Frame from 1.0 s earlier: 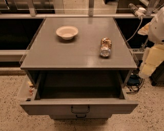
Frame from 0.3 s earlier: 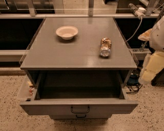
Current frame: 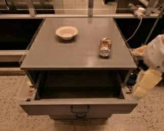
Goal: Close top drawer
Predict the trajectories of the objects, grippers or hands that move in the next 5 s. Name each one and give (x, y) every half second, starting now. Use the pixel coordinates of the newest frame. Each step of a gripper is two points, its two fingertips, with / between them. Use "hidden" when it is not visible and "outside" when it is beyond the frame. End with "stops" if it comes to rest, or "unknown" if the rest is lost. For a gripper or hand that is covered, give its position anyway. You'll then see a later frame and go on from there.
grey top drawer: (80, 92) (80, 92) (80, 92) (80, 92) (80, 92) (80, 92) (80, 92) (80, 92) (80, 90) (80, 88) (80, 85)
white robot gripper with yellow fingers: (132, 52)/(135, 98) (120, 78)/(123, 120) (112, 94)/(114, 127) (110, 103)/(110, 115) (108, 109)/(109, 112) (106, 110)/(108, 113) (103, 108)/(104, 111) (101, 109)/(103, 112) (101, 109)/(102, 112) (99, 102)/(100, 105) (96, 96)/(97, 98)

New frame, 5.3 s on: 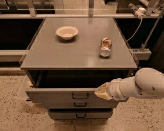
grey top drawer: (80, 84) (80, 84) (80, 84) (80, 80) (80, 78) stops
white robot gripper with yellow fingers: (95, 91)/(96, 94) (97, 95)/(98, 97) (96, 95)/(97, 98) (93, 91)/(94, 93) (90, 88)/(91, 90) (90, 87)/(91, 90) (97, 94)/(98, 96) (102, 96)/(103, 98) (104, 97)/(104, 99) (106, 93)/(103, 103) (114, 83)/(101, 114)

